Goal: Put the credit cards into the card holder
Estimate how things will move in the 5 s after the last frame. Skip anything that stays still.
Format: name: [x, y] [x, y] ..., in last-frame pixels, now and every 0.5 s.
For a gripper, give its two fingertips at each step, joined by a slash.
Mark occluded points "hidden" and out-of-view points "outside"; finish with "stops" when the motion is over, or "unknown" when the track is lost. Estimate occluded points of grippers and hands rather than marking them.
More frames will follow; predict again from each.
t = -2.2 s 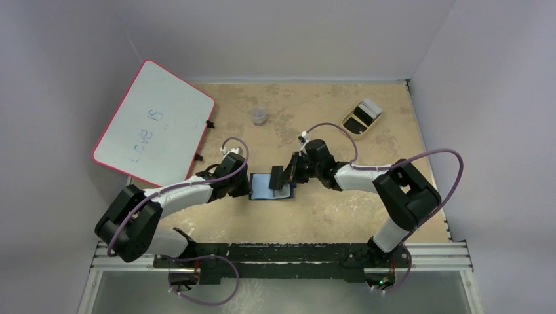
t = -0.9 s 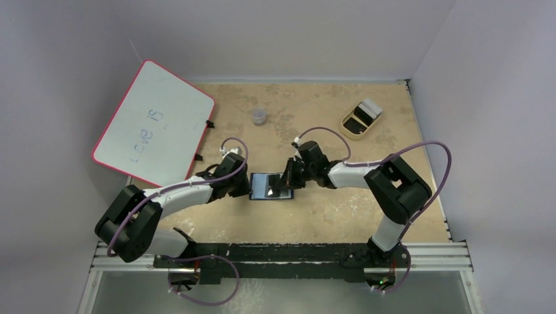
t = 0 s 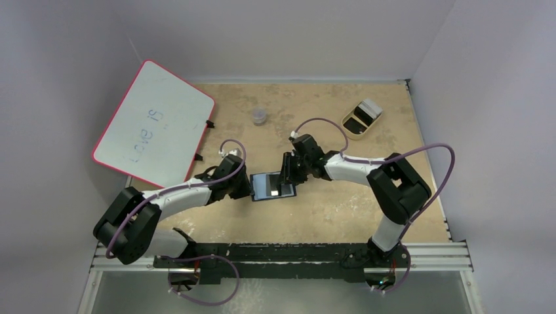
black credit card: [363, 114] [363, 114] [363, 114] [363, 114] [363, 114] hidden hidden hidden [352, 97] [334, 109] [302, 132]
robot's left gripper: [251, 192]/[254, 191] [251, 192]/[254, 192] [251, 192]/[254, 192] [247, 186]/[258, 183] [237, 171]/[255, 169] [229, 173]/[249, 173] [229, 173]/[249, 173] [229, 173]/[249, 173] [228, 173]/[248, 173] [230, 170]/[249, 168] [254, 167]/[266, 162]
robot's right gripper: [278, 181]/[284, 182] [269, 185]/[273, 185] [265, 185]/[269, 185] [269, 164]/[275, 162] [323, 113]/[333, 111] [360, 119]/[373, 114] [366, 114]/[375, 109] [369, 110]/[371, 109] [367, 106]/[367, 106] [344, 111]/[344, 111] [297, 140]/[297, 140]

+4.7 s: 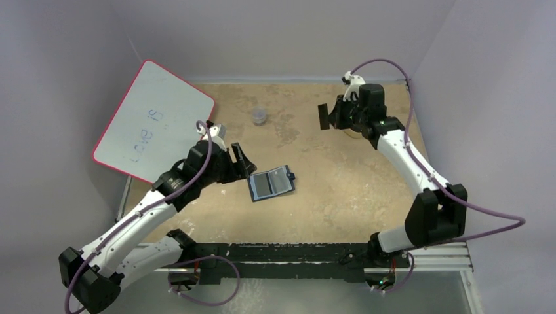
black credit card: [323, 116] [288, 143] [278, 152] [274, 156] [265, 172] [261, 182] [262, 184] stops
robot's left gripper: [239, 170]/[255, 166] [258, 157]/[267, 151] [268, 148]/[272, 146] [270, 150]/[270, 150] [258, 168]/[259, 168] [254, 175]/[255, 175] [257, 177]/[258, 176] [257, 180]/[258, 180] stops
robot's right gripper: [327, 118]/[327, 118] [289, 149]/[289, 149] [284, 153]/[284, 153] [284, 153]/[286, 153] [293, 151]/[300, 151] [284, 168]/[290, 167] [284, 178]/[285, 177] stops

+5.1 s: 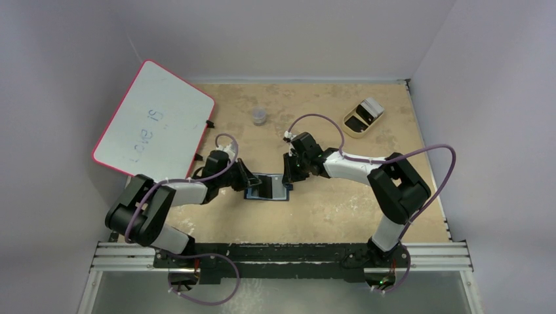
black credit card: [265, 186] [268, 186] [270, 185] [270, 184] [269, 182] [270, 183] [274, 184] [276, 184] [278, 185] stops
robot's left gripper: [260, 181]/[261, 181] [263, 180]/[264, 180] [265, 179]/[266, 179] [263, 176]/[264, 176] [266, 177]/[267, 177] [266, 178]/[267, 178] [271, 179]/[273, 178] [268, 178]/[274, 176] [273, 179]/[278, 178] stops

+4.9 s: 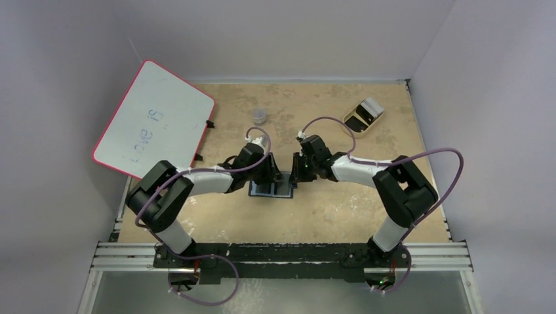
blue card holder: [272, 184] [272, 184] [273, 184] [277, 186] [280, 186] [280, 186] [283, 185] [286, 185] [282, 184] stops
black credit card: [263, 184] [263, 184] [264, 184] [269, 185] [271, 185] [271, 185] [274, 183] [276, 182] [273, 182] stops
robot's left gripper: [276, 178]/[283, 177] [252, 168]/[260, 165] [249, 179]/[257, 175] [261, 177]/[267, 172] [256, 178]/[263, 173] [259, 178]/[266, 174] [266, 174]/[269, 169] [271, 177]/[273, 175] [273, 183]/[274, 182] [264, 178]/[265, 178] [264, 179]/[267, 178]
robot's right gripper: [290, 180]/[293, 180] [293, 176]/[296, 176] [283, 176]/[287, 175] [280, 181]/[283, 180] [280, 181]/[282, 181] [280, 181]/[281, 181] [282, 180]/[284, 180] [284, 181]/[286, 181] stops

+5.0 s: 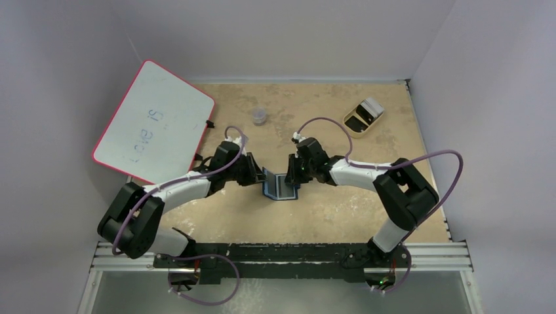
robot's right gripper: [286, 180]/[288, 180] [286, 180]/[288, 180] [283, 179]/[288, 179] [267, 177]/[277, 176] [263, 180]/[272, 178] [271, 182]/[280, 180] [296, 163]/[305, 162] [335, 119]/[346, 117] [361, 117]/[372, 112] [363, 111]/[374, 105] [368, 111]/[377, 105]

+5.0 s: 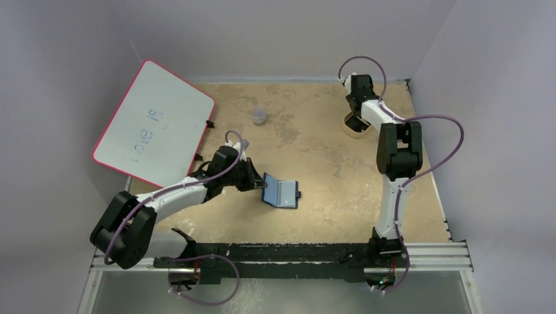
black credit card: hidden hidden hidden [330, 114] [294, 145] [276, 171] [276, 180] [278, 184] [279, 185] stops
robot's left gripper: [266, 184]/[267, 184] [266, 185]/[267, 185] [260, 186]/[262, 185] [257, 189]/[258, 188] stops
robot's right gripper: [369, 110]/[377, 104] [372, 108]/[373, 108] [365, 112]/[365, 112] [343, 112]/[343, 112] [294, 147]/[294, 147] [281, 172]/[281, 172] [281, 181]/[281, 181] [282, 184]/[282, 184] [284, 186]/[284, 186] [284, 188]/[284, 188] [280, 189]/[280, 189]

